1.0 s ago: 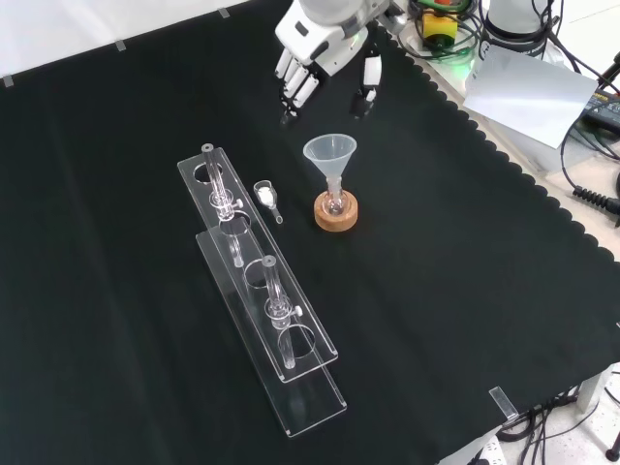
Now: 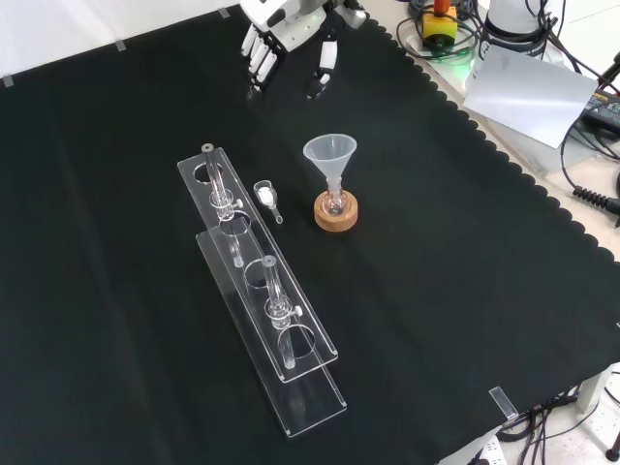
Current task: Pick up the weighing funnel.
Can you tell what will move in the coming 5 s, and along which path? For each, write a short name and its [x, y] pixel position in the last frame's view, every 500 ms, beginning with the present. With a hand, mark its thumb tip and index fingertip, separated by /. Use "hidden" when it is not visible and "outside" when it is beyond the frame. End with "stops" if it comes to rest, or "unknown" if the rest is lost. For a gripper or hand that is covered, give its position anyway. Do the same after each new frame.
white five-fingered robot hand: [311, 96]/[252, 101] [303, 111]/[247, 115] [297, 138]/[244, 143] [294, 160]/[244, 166] [294, 169]/[244, 175] [294, 177]/[244, 183] [295, 182]/[245, 187] [295, 185]/[245, 189] [295, 187]/[245, 191] stops

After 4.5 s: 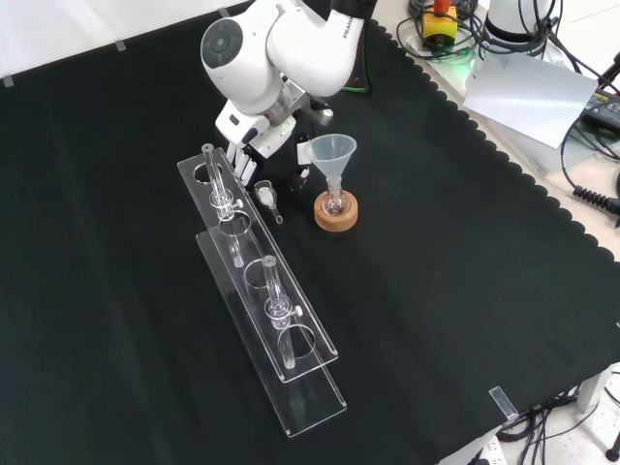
glass weighing funnel with white powder: [267, 199] [267, 199] [267, 199] [267, 199] [267, 199] [269, 198] [274, 196] [270, 180] [265, 164] [261, 140] [258, 125]
white five-fingered robot hand: [294, 189]/[244, 193] [294, 191]/[244, 194] [293, 193]/[243, 196] [292, 194]/[243, 197] [291, 195]/[244, 197] [290, 196]/[246, 198] [289, 195]/[258, 200] [285, 179]/[252, 182] [282, 163]/[247, 165] [278, 139]/[242, 140] [276, 124]/[239, 124]

